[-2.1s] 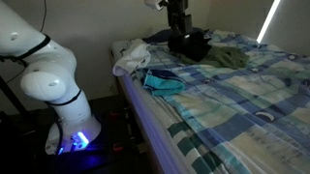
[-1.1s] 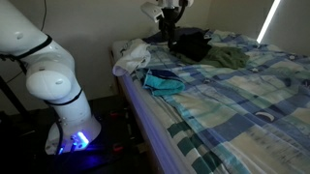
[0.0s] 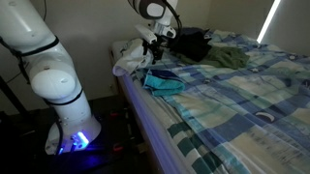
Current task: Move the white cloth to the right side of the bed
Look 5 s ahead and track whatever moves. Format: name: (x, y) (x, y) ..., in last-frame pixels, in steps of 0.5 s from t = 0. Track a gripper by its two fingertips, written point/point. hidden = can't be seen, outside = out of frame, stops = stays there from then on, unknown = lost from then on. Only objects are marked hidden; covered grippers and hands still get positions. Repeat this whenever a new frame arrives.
white cloth: (133, 58) (133, 58) (133, 58) (133, 58) (132, 59) (132, 60) (133, 60) (134, 60) (139, 60) (145, 60) (151, 61)
gripper: (154, 64)/(145, 56) (153, 64)/(144, 56) (146, 65)/(138, 56) (140, 68)/(132, 58) (139, 71)/(129, 62) (137, 71)/(129, 64) (136, 66)/(133, 64) (137, 63)/(136, 62) (142, 60)/(141, 59) (151, 58)/(149, 57) (156, 59)/(155, 59)

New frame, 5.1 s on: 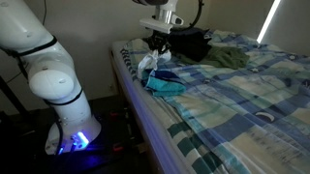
white cloth: (153, 61) (155, 64) (156, 60) (156, 58) (156, 58) (160, 59) stops
gripper: (157, 60)/(155, 59) (159, 63)/(158, 63) (161, 60)/(159, 60) (156, 52)/(154, 52) (156, 56)/(155, 56) (162, 57)/(161, 57) (166, 57)/(165, 57) (164, 61)/(163, 61) (163, 61)/(162, 61) (158, 56)/(157, 57) (161, 58)/(161, 58)

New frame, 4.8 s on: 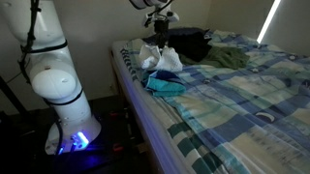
white cloth: (160, 58) (163, 61) stops
gripper: (160, 56)/(159, 56) (163, 61)/(162, 62) (164, 63)/(163, 63) (164, 61)/(164, 61) (162, 67)/(161, 67) (161, 67)/(161, 67) (161, 60)/(159, 60) (158, 48)/(156, 49) (162, 49)/(159, 48) (168, 55)/(164, 54) (170, 56)/(168, 56)

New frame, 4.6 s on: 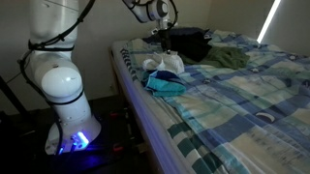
gripper: (169, 56)/(165, 54) (170, 56)/(168, 56) (169, 52)/(169, 52) (166, 51)/(166, 51) (161, 56)/(161, 56) (150, 65)/(150, 65) (153, 74)/(153, 74) (153, 75)/(153, 74) (151, 71)/(149, 68) (151, 64)/(148, 61) (151, 57)/(147, 55)

